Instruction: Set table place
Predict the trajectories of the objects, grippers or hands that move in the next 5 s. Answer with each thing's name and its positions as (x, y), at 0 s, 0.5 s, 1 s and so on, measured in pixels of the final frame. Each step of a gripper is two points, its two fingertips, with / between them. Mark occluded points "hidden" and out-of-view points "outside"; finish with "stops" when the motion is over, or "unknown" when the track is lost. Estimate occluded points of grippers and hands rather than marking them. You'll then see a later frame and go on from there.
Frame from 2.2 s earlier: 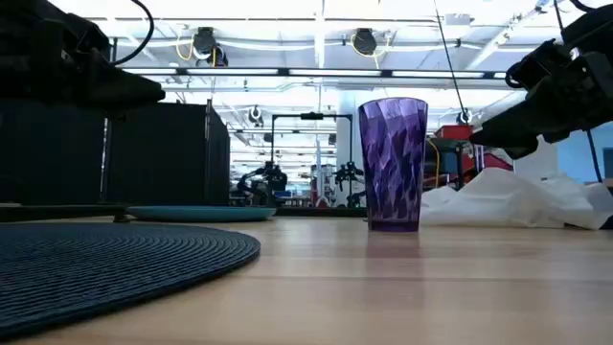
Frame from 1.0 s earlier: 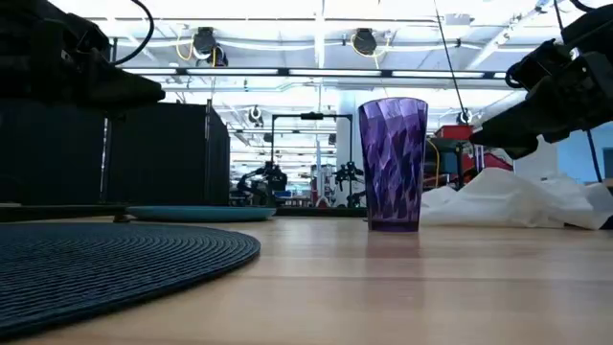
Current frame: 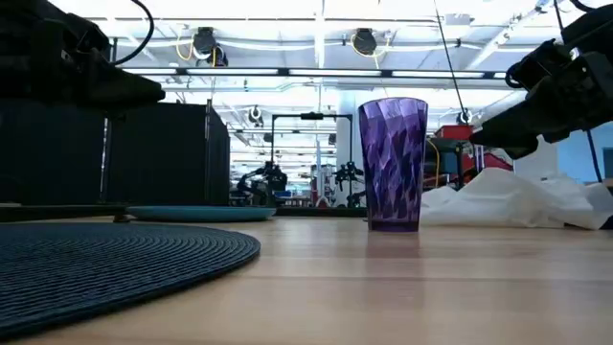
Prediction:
left gripper: (165, 95)/(161, 88) (165, 95)/(161, 88) (165, 95)/(161, 88) (166, 56)/(161, 47) (140, 0)/(134, 0) (149, 0)/(144, 0) (157, 9)/(154, 5) (164, 19)/(163, 11) (164, 28)/(163, 19) stops
right gripper: (469, 140)/(472, 136) (469, 140)/(472, 136) (469, 140)/(472, 136) (464, 69)/(475, 48) (469, 0)/(481, 0) outside outside (192, 27)/(202, 12) (180, 113)/(176, 86) (203, 199)/(215, 197) (203, 225)/(217, 230)

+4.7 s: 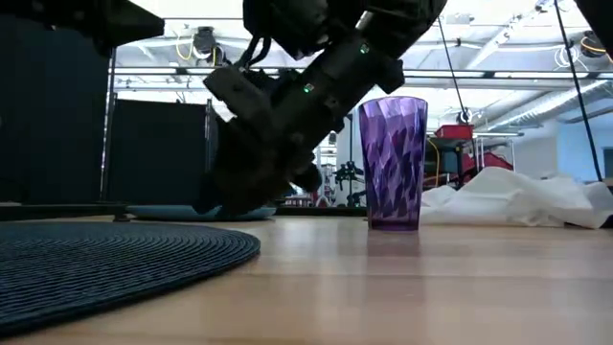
dark round woven placemat: (86, 266) (86, 266) (115, 272) (185, 277) (255, 282) (283, 284) stops
left gripper: (165, 32)/(163, 22) (165, 32)/(163, 22) (165, 32)/(163, 22) (165, 32)/(163, 22) (165, 32)/(163, 22) (166, 22)/(164, 12) (182, 59)/(182, 50) (173, 119)/(178, 113) (143, 171)/(151, 167) (123, 205)/(133, 203) (119, 212)/(129, 211)
right gripper: (196, 211)/(220, 217) (208, 235)/(215, 239) (265, 238)/(273, 241) (361, 240)/(370, 243) (456, 242)/(466, 245) (449, 177)/(456, 179) (347, 88)/(356, 94) (292, 81)/(304, 90) (279, 118)/(292, 128) (272, 153)/(285, 161) (271, 183)/(285, 184)

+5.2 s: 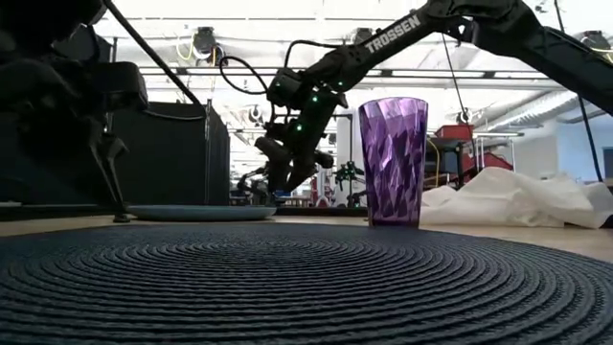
blue plate: (201, 213) (201, 213) (201, 213) (197, 208) (193, 204) (190, 199) (194, 205) (199, 210) (204, 209) (203, 208) (219, 220)
purple faceted cup: (393, 163) (393, 163) (393, 163) (393, 163) (393, 163) (393, 163) (393, 163) (393, 163) (393, 163) (396, 162) (410, 160)
left gripper: (117, 215)/(127, 214) (108, 217)/(122, 215) (109, 217)/(122, 215) (101, 215)/(114, 213) (92, 213)/(106, 211) (83, 211)/(98, 210) (83, 212)/(97, 211) (83, 213)/(96, 212) (78, 207)/(91, 206) (85, 177)/(98, 176) (82, 171)/(96, 170)
right gripper: (270, 196)/(284, 194) (267, 199)/(281, 198) (262, 203)/(273, 200) (261, 206)/(275, 207) (260, 210)/(277, 213) (259, 213)/(280, 219) (268, 204)/(281, 208) (278, 195)/(283, 197) (288, 188)/(292, 191) (297, 167)/(301, 168) (321, 156)/(325, 156)

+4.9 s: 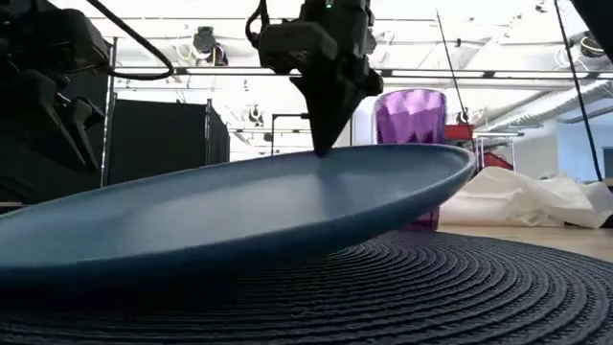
blue plate: (213, 218) (243, 228) (274, 238) (292, 252) (292, 272) (292, 280) stops
left gripper: (82, 171)/(97, 170) (79, 172)/(93, 171) (76, 173)/(89, 172) (82, 164)/(95, 163) (102, 141)/(114, 140) (138, 103)/(147, 99) (184, 53)/(189, 47) (217, 16)/(220, 8) (202, 34)/(207, 26) (215, 68)/(220, 61) (242, 97)/(247, 91)
right gripper: (319, 156)/(323, 156) (330, 156)/(334, 155) (342, 155)/(346, 155) (343, 141)/(347, 140) (329, 107)/(332, 103) (348, 70)/(351, 66) (389, 31)/(395, 29) (416, 10)/(423, 9) (404, 63)/(408, 59) (448, 119)/(453, 118) (506, 142)/(515, 141)

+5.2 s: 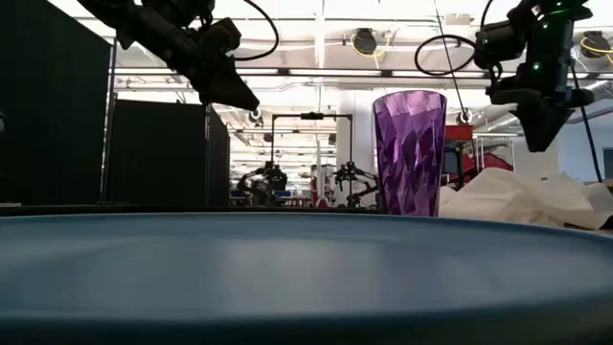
white cloth napkin: (511, 201) (511, 201) (511, 201) (511, 201) (511, 201) (508, 195) (484, 182) (439, 172) (394, 162) (371, 153) (376, 146)
left gripper: (254, 110)/(259, 103) (255, 108)/(259, 101) (253, 109)/(257, 103) (251, 112)/(256, 105) (251, 111)/(256, 104) (256, 105)/(260, 98) (266, 99)/(271, 92) (276, 103)/(282, 98) (286, 108)/(293, 104) (296, 113)/(302, 109) (303, 119)/(311, 114)
right gripper: (533, 151)/(542, 151) (545, 168)/(554, 167) (550, 177)/(558, 176) (553, 180)/(559, 178) (552, 180)/(557, 179) (514, 158)/(518, 157) (446, 117)/(450, 116) (399, 83)/(403, 83) (352, 49)/(356, 49) (326, 30)/(329, 31) outside

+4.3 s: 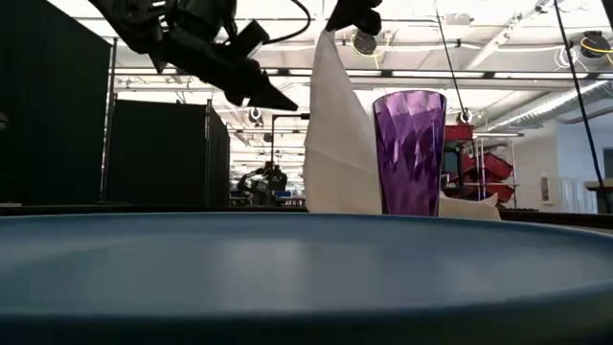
white cloth napkin: (369, 156) (374, 149) (378, 142) (383, 138) (388, 135) (393, 131) (394, 127) (391, 126) (385, 128) (324, 113) (278, 105)
left gripper: (292, 110)/(299, 107) (300, 116)/(307, 112) (307, 122)/(315, 116) (310, 128)/(316, 123) (312, 134)/(318, 131) (314, 141)/(319, 138) (313, 157)/(317, 154) (306, 150)/(308, 147) (295, 127)/(295, 124) (256, 74)/(257, 69) (227, 30)/(230, 25)
right gripper: (326, 30)/(329, 31) outside outside outside outside outside outside outside outside (354, 15)/(358, 16) outside

